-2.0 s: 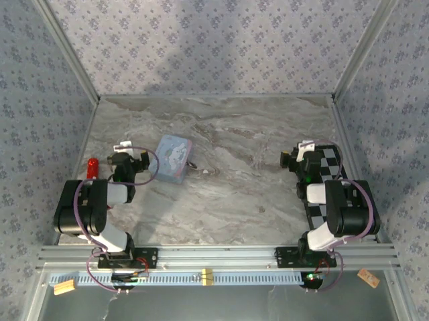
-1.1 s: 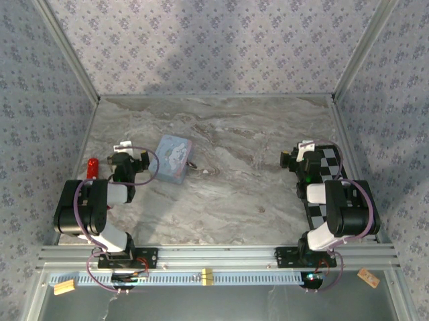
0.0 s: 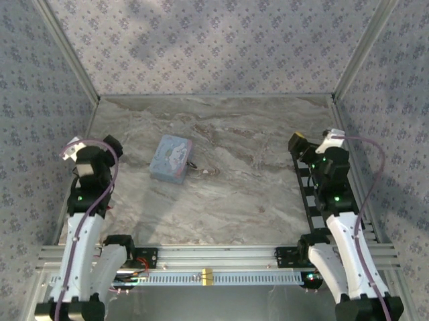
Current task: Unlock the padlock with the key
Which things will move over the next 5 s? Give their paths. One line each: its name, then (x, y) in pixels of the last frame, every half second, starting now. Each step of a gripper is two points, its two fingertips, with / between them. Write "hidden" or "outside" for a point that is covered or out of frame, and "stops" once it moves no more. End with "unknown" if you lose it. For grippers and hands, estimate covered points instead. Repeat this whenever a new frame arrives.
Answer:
light blue tin box: (172, 159) (172, 159) (172, 159) (176, 154) (184, 140) (188, 130) stops
small black padlock: (192, 165) (192, 165) (192, 165) (193, 162) (197, 150) (200, 143) stops
robot's left gripper: (89, 159)/(108, 140) (131, 177)/(151, 162) (152, 181)/(168, 165) (160, 170)/(176, 157) (164, 150)/(183, 141) (165, 134)/(186, 131) (164, 139)/(186, 135) (158, 172)/(180, 166) stops
robot's right gripper: (298, 134)/(322, 141) (291, 148)/(310, 160) (270, 154)/(289, 164) (257, 156)/(278, 163) (258, 156)/(280, 163) (259, 158)/(280, 166) (261, 178)/(282, 185) (256, 202)/(273, 208) (256, 205)/(267, 210) (259, 208)/(265, 210) (258, 208)/(262, 210)

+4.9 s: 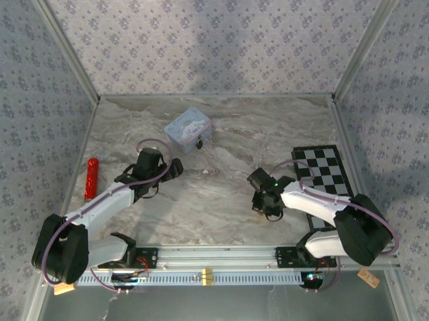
small silver key: (261, 209) hidden hidden hidden hidden hidden (221, 162) (218, 163) (214, 165) (215, 167) (218, 169)
robot's left gripper: (157, 173)/(178, 165) (157, 173)/(178, 166) (157, 173)/(178, 165) (157, 173)/(178, 165) (159, 174)/(180, 167) (181, 169)/(201, 170) (204, 161)/(214, 176) (216, 165)/(217, 176) (217, 170)/(218, 176) (218, 174)/(218, 174) (217, 172)/(217, 172)
robot's right gripper: (259, 209)/(263, 210) (256, 210)/(263, 213) (259, 219)/(266, 224) (257, 218)/(261, 220) (256, 211)/(256, 211) (242, 176)/(243, 177) (227, 159)/(227, 159) (220, 159)/(220, 159) (214, 159)/(214, 159) (214, 159)/(214, 159) (217, 160)/(221, 160)

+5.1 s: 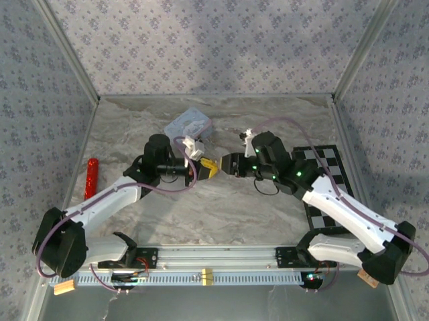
small silver key: (219, 169) (221, 176) (217, 182) (215, 184) (214, 185) (213, 186) (214, 187) (214, 188) (215, 190) (215, 192) (215, 195)
robot's left gripper: (217, 169)/(217, 169) (220, 175)/(220, 175) (216, 181)/(216, 181) (215, 183)/(215, 184) (214, 188)/(214, 188) (214, 189)/(214, 189) (213, 190)/(213, 190) (213, 191)/(213, 191) (213, 191)/(213, 192) (213, 194)/(213, 194) (213, 196)/(213, 197)
robot's right gripper: (222, 162)/(229, 162) (233, 178)/(242, 168) (235, 186)/(243, 173) (234, 185)/(241, 172) (231, 190)/(237, 177) (229, 194)/(233, 179) (228, 195)/(232, 181) (227, 195)/(231, 180) (227, 195)/(230, 181) (224, 197)/(226, 183) (223, 198)/(225, 186)

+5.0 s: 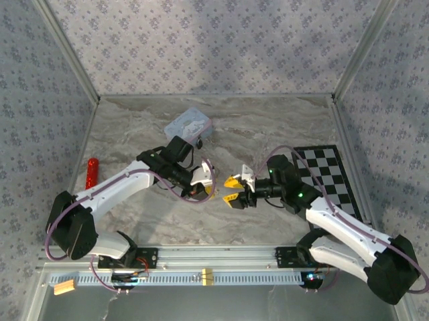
small silver key: (215, 195) (216, 195) (216, 195) (216, 195) (216, 194) (216, 194) (226, 183) (239, 173) (245, 172) (245, 173) (244, 175)
robot's left gripper: (213, 196)/(213, 197) (214, 198)/(214, 198) (214, 199)/(214, 199) (213, 199)/(213, 200) (213, 199)/(213, 200) (213, 198)/(213, 201) (206, 172)/(207, 180) (185, 151)/(193, 153) (190, 152)/(198, 150) (192, 150)/(200, 147) (186, 143)/(194, 140)
robot's right gripper: (223, 198)/(225, 186) (217, 197)/(218, 187) (216, 196)/(217, 190) (217, 196)/(218, 192) (217, 196)/(217, 193) (218, 193)/(218, 193) (230, 183)/(230, 183) (241, 172)/(241, 172) (250, 172)/(250, 172) (249, 174)/(249, 173) (246, 176)/(246, 176)

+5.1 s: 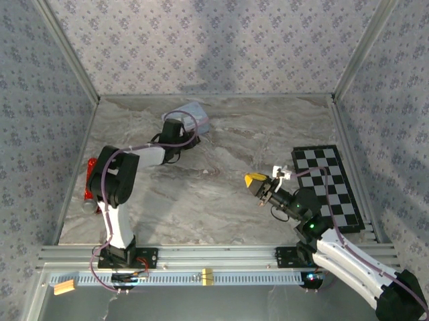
light blue tin box: (186, 122) (186, 121) (186, 119) (186, 118) (188, 121) (191, 128) (195, 138) (196, 146) (197, 149) stops
small black padlock: (196, 136) hidden hidden hidden hidden (195, 136) (197, 145) (199, 154) (200, 160) (202, 162) (202, 164)
small silver key: (244, 175) (244, 176) (244, 177) (244, 177) (244, 178) (246, 179) (240, 182) (227, 180) (217, 177) (213, 175) (211, 171)
robot's left gripper: (185, 140)/(194, 138) (190, 138)/(199, 136) (192, 137)/(200, 134) (193, 135)/(198, 132) (194, 133)/(196, 132) (195, 140)/(197, 139) (197, 153)/(198, 152) (197, 162)/(198, 161) (198, 162)/(199, 160) (199, 165)/(200, 164) (201, 165)/(201, 163)
robot's right gripper: (246, 176)/(247, 176) (246, 177)/(246, 177) (246, 177)/(246, 177) (246, 177)/(246, 177) (246, 179)/(246, 179) (247, 178)/(248, 178) (245, 182)/(245, 182) (231, 181)/(231, 181) (221, 180)/(221, 180) (217, 174)/(217, 174) (215, 173)/(215, 173)

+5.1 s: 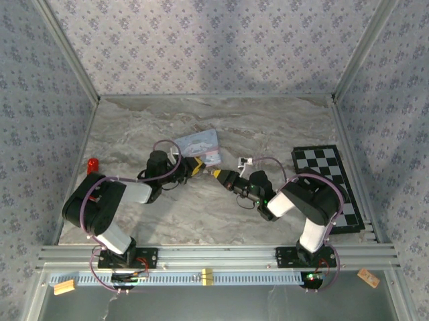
small black padlock: (202, 165) (203, 163) (203, 162) (203, 160) (204, 159) (204, 158) stops
small silver key: (210, 171) (210, 168) (209, 165) (209, 163) (209, 161) (209, 160) stops
robot's left gripper: (201, 164)/(201, 163) (201, 162)/(201, 161) (201, 160)/(201, 159) (201, 159)/(201, 157) (202, 158)/(202, 157) (202, 157)/(202, 155) (201, 155)/(201, 154) (202, 154)/(202, 152) (202, 154)/(202, 152) (204, 151)/(204, 150) (204, 157)/(205, 155)
robot's right gripper: (216, 172)/(216, 172) (215, 168)/(215, 168) (213, 166)/(213, 166) (214, 163)/(214, 163) (213, 163)/(213, 163) (213, 162)/(213, 162) (213, 160)/(213, 160) (212, 158)/(212, 158) (211, 158)/(211, 158) (210, 156)/(210, 156) (210, 161)/(210, 162)

